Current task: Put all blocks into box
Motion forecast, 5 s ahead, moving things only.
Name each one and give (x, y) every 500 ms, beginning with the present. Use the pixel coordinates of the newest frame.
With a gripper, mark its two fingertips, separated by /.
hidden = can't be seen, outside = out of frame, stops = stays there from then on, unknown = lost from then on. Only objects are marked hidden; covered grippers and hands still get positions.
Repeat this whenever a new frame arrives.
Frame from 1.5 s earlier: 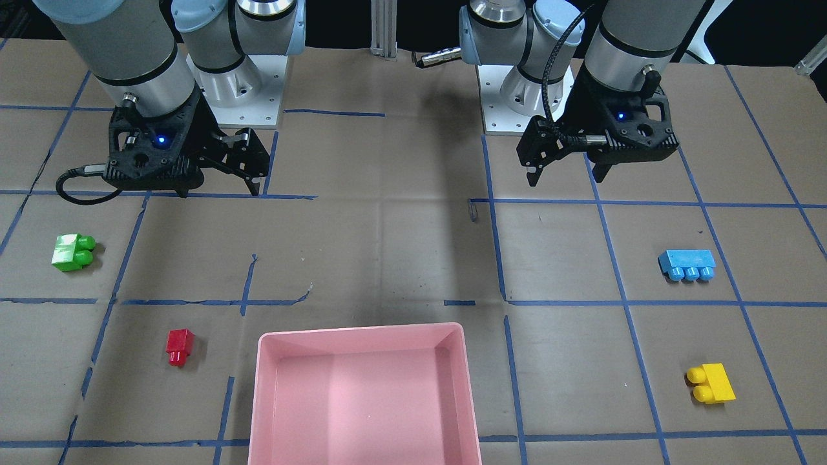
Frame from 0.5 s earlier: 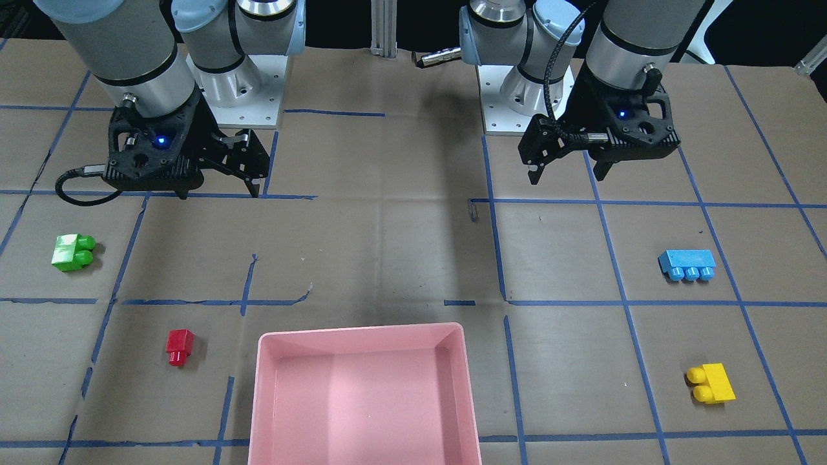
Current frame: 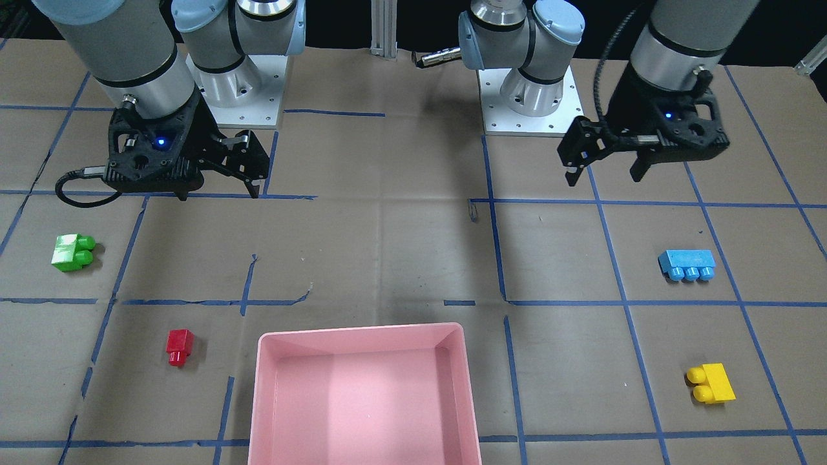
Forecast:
green block: (74, 252) (74, 252) (74, 252) (74, 252) (74, 252) (74, 252) (74, 252) (74, 252) (72, 252) (61, 254) (112, 285)
robot's left gripper: (650, 180)/(592, 183) (762, 173)/(711, 178) (779, 173)/(732, 173) (780, 189)/(730, 168) (771, 199)/(734, 160) (743, 203)/(727, 161) (709, 229)/(699, 189) (701, 256)/(691, 217) (695, 278)/(685, 239) (690, 281)/(680, 243) (686, 279)/(677, 241)
robot's right gripper: (255, 193)/(189, 195) (227, 198)/(160, 199) (90, 220)/(19, 225) (40, 222)/outside (76, 227)/(24, 222) (86, 237)/(38, 234) (91, 243)/(43, 241) (97, 248)/(50, 247) (95, 250)/(57, 250) (67, 251)/(32, 252) (80, 261)/(37, 270)

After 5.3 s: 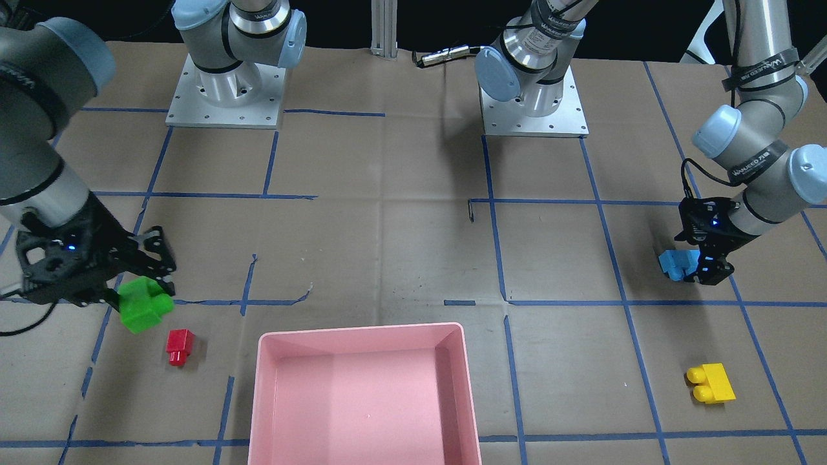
green block: (145, 304) (255, 357) (334, 398) (340, 410) (345, 418) stops
blue block: (687, 265) (687, 265) (692, 263) (706, 258) (724, 250) (752, 233) (670, 276) (577, 326) (495, 380) (430, 426) (434, 432)
red block: (180, 346) (180, 346) (180, 346) (180, 346) (180, 346) (180, 346) (180, 346) (180, 346) (182, 348) (190, 355) (227, 381)
robot's left gripper: (685, 280)/(677, 242) (685, 283)/(676, 246) (683, 280)/(676, 251) (689, 278)/(683, 253) (733, 265)/(718, 239) (765, 251)/(736, 226) (716, 270)/(678, 253) (601, 320)/(560, 309) (485, 391)/(443, 385) (454, 431)/(411, 426) (485, 421)/(418, 413)
robot's right gripper: (164, 292)/(122, 308) (308, 364)/(269, 391) (357, 373)/(317, 403) (361, 365)/(305, 407) (235, 368)/(161, 398) (167, 358)/(101, 363) (188, 337)/(136, 336) (196, 330)/(148, 328) (202, 334)/(166, 334) (197, 337)/(179, 337) (185, 335)/(166, 335)

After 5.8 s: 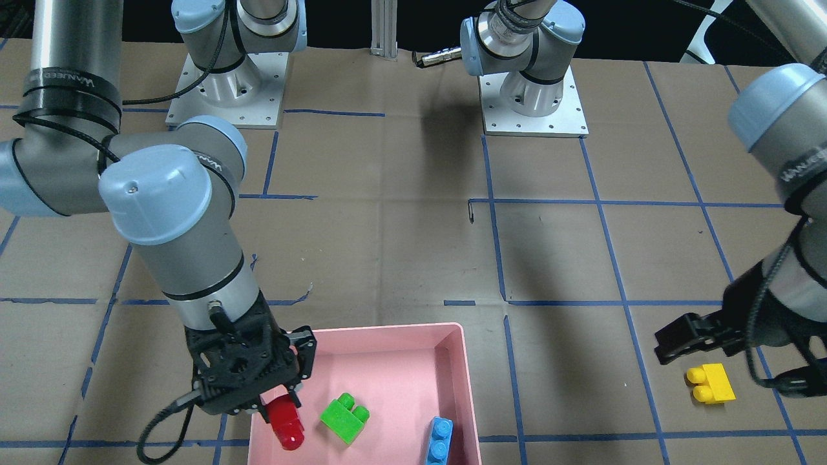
red block: (284, 421) (343, 440) (343, 449) (342, 457) stops
yellow block: (711, 384) (711, 384) (711, 384) (711, 384) (712, 384) (717, 385) (731, 361) (746, 335) (723, 339) (608, 368) (479, 400)
robot's left gripper: (717, 350)/(656, 357) (785, 341)/(735, 349) (767, 366)/(722, 372) (746, 384)/(702, 387) (725, 385)/(685, 386) (722, 382)/(693, 383) (765, 367)/(733, 369) (764, 325)/(730, 328) (608, 342)/(571, 352) (458, 382)/(422, 394) (424, 397)/(385, 409)
robot's right gripper: (288, 398)/(264, 410) (355, 419)/(329, 436) (365, 388)/(307, 426) (319, 277)/(252, 308) (283, 173)/(211, 185) (271, 123)/(203, 128) (266, 118)/(201, 122) (238, 127)/(173, 128) stops

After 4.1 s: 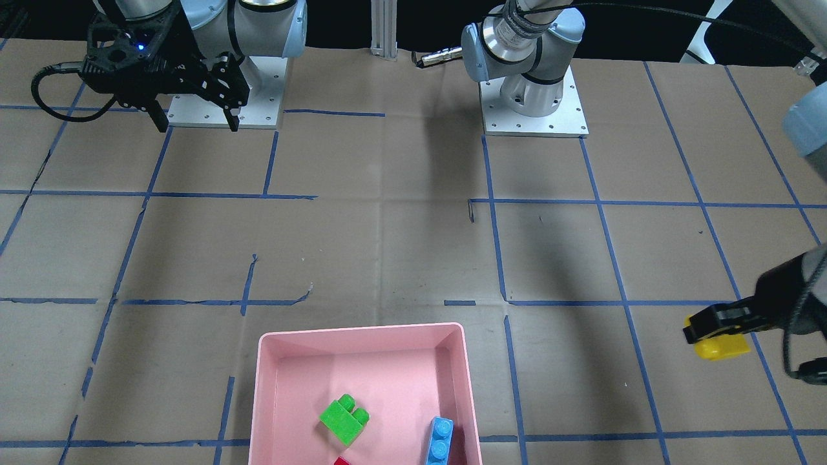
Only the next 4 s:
yellow block: (718, 340) (589, 372) (460, 405) (412, 417) stops
robot's left gripper: (583, 345)/(547, 356) (447, 387)/(411, 400) (427, 396)/(384, 409) (479, 375)/(418, 384) (567, 285)/(502, 282) (598, 209)/(536, 203) (596, 200)/(534, 193) stops

